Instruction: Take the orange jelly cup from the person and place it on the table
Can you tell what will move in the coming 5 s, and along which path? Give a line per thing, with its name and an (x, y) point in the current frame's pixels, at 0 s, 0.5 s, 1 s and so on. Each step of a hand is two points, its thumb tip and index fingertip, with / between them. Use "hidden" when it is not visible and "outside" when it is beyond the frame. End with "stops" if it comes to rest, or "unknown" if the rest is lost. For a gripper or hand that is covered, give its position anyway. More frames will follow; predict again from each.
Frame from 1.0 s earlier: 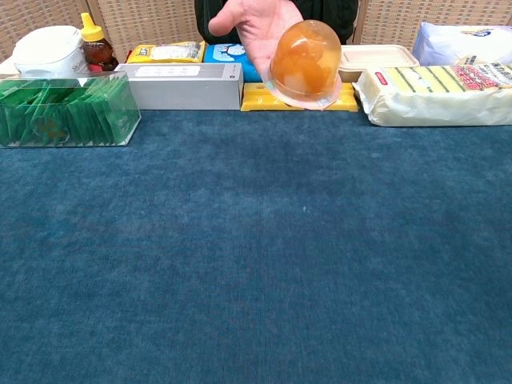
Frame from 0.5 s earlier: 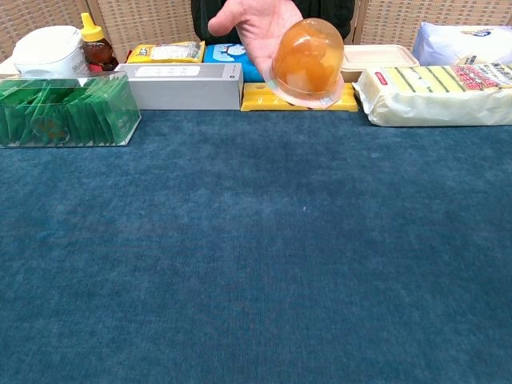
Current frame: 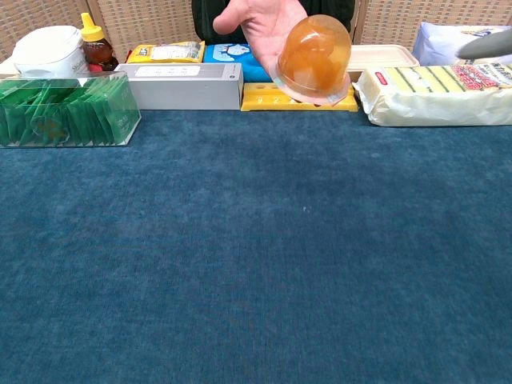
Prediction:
orange jelly cup: (314, 59) (315, 57) (314, 52) (322, 51) (350, 20) (386, 49) (360, 132) (342, 175) (338, 182) stops
human hand on the left: (218, 26)/(294, 91) (217, 25)/(295, 90) (216, 20)/(294, 86) (223, 20)/(302, 86) (215, 14)/(304, 74) (185, 10)/(270, 78) (175, 5)/(256, 69) (169, 1)/(247, 61) (168, 0)/(245, 54) (170, 0)/(244, 56) (160, 0)/(230, 56)
right five-fingered robot hand: (459, 54)/(448, 0) (357, 84)/(324, 0) (318, 101)/(281, 30) (312, 78)/(288, 34) (341, 40)/(312, 0) (380, 81)/(347, 34) (358, 158)/(329, 120) (348, 190)/(319, 152) (385, 163)/(342, 102) (482, 52)/(468, 0) outside

